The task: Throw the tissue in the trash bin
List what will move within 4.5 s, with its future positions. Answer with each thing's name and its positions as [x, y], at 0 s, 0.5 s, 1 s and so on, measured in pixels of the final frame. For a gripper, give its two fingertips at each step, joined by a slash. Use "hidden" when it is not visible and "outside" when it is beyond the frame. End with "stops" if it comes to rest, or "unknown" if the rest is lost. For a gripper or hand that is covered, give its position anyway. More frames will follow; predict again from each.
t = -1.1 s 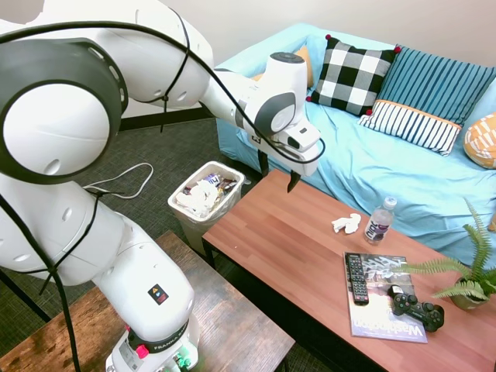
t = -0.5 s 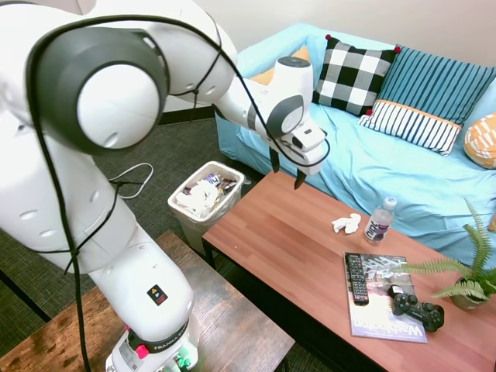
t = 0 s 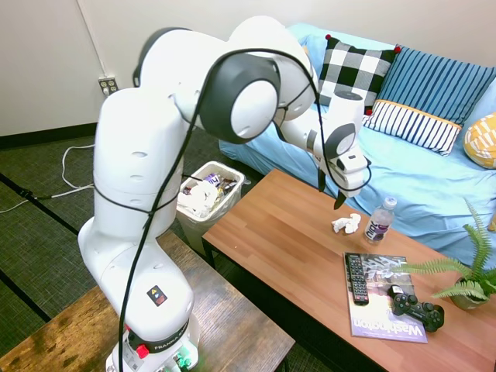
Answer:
crumpled white tissue: [346, 224] [346, 224] [346, 224] [346, 224] [345, 224] [347, 222] [320, 183] [273, 158] [223, 153] [206, 161]
gripper: [336, 206]/[323, 190] [346, 218]/[336, 203] [348, 226]/[338, 211] [348, 229]/[339, 214] [348, 228]/[341, 216] [345, 225]/[342, 219] [334, 188]/[334, 188] [262, 149]/[262, 149] [216, 150]/[216, 150] [206, 165]/[206, 165]

